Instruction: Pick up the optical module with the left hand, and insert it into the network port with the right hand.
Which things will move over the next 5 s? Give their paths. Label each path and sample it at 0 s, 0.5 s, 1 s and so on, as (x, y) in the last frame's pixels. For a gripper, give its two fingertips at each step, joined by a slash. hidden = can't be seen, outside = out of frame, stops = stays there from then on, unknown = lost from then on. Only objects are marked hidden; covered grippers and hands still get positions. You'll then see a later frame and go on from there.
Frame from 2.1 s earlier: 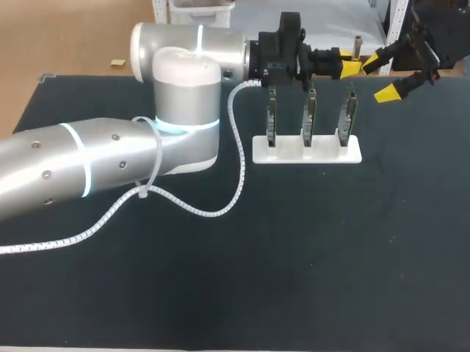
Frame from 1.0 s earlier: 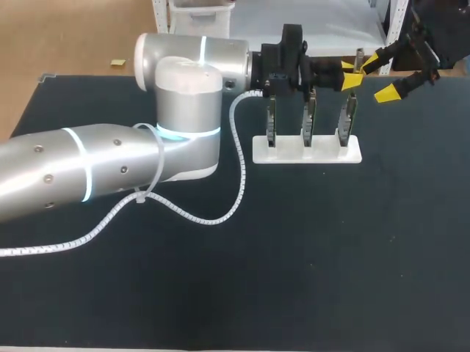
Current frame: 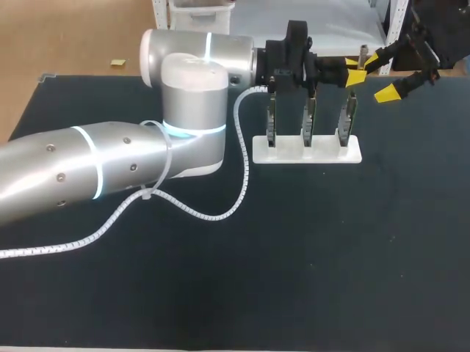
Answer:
robot's right gripper: (375, 97)/(364, 71) (375, 97)/(364, 71) (375, 97)/(364, 71) (376, 92)/(365, 66) (382, 70)/(371, 43) (372, 66)/(360, 39) (363, 67)/(352, 41) (361, 65)/(350, 40) (362, 65)/(352, 40) (359, 57)/(356, 50) (358, 55)/(356, 51)

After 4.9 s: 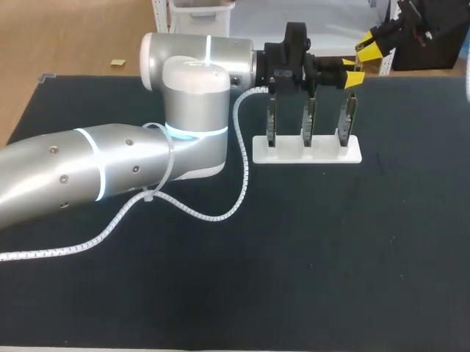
robot's left gripper: (359, 71)/(361, 77) (358, 64)/(365, 89) (351, 72)/(359, 98) (342, 77)/(350, 106) (341, 82)/(349, 110) (340, 85)/(348, 113) (340, 91)/(346, 119) stops

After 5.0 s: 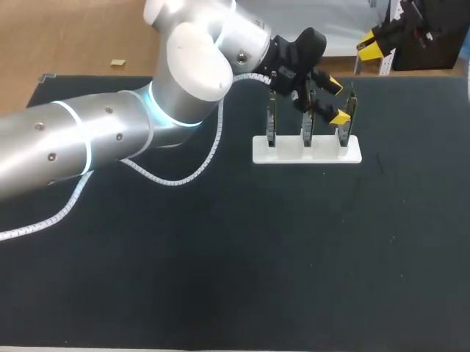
small silver optical module: (358, 59) (357, 65) (359, 70) (359, 72) (357, 76) (354, 79) stops
robot's right gripper: (359, 55)/(358, 50) (357, 60)/(356, 56) (359, 64)/(357, 60) (360, 68)/(359, 64) (359, 72)/(357, 68) (355, 74)/(354, 70) stops

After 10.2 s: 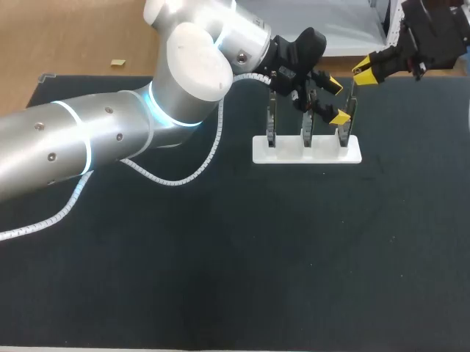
small silver optical module: (354, 84) (354, 83) (354, 84) (353, 86) (354, 88) (352, 90) (350, 99) stops

